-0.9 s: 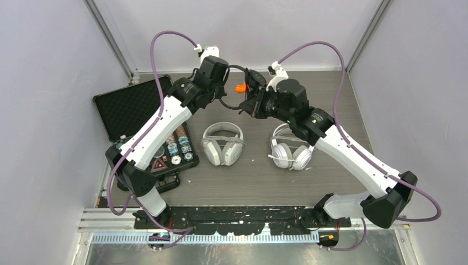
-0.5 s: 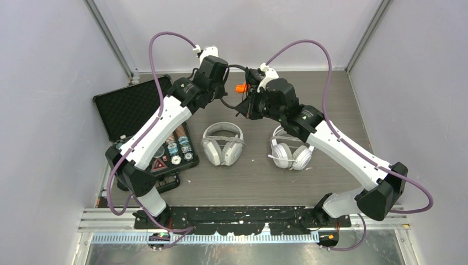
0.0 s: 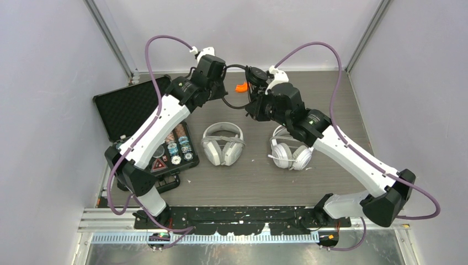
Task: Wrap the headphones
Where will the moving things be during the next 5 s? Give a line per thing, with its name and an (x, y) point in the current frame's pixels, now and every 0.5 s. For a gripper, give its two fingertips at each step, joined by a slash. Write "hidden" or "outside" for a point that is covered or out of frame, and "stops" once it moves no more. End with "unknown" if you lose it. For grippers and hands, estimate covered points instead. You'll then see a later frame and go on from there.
black headphones: (245, 87) (246, 87) (246, 86) (246, 86) (247, 86) (247, 86) (248, 87) (249, 95) (257, 109) (248, 105) (249, 111)
robot's left gripper: (220, 90)/(221, 90) (221, 90)/(222, 90) (221, 90)/(221, 90) (221, 90)/(222, 90) (221, 90)/(222, 90) (222, 90)/(223, 90) (224, 91)/(224, 91) (224, 97)/(225, 97) (237, 114)/(238, 114) (228, 110)/(230, 110) (230, 115)/(232, 115)
robot's right gripper: (247, 108)/(249, 108) (252, 111)/(255, 111) (258, 108)/(261, 108) (251, 106)/(255, 106) (251, 105)/(253, 105) (250, 112)/(250, 112) (258, 111)/(258, 111) (271, 124)/(282, 124) (281, 125)/(300, 125) stops

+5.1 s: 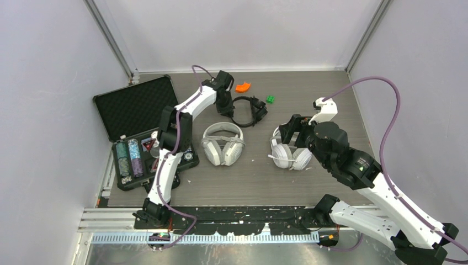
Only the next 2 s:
robot's left gripper: (230, 116)/(232, 116) (227, 117)/(232, 115) (220, 95)/(239, 90) (208, 99)/(227, 98) (196, 106)/(215, 110)
robot's right gripper: (281, 126)/(301, 126) (281, 126)/(300, 126) (269, 127)/(290, 128) (279, 105)/(302, 109) (279, 110)/(300, 116)

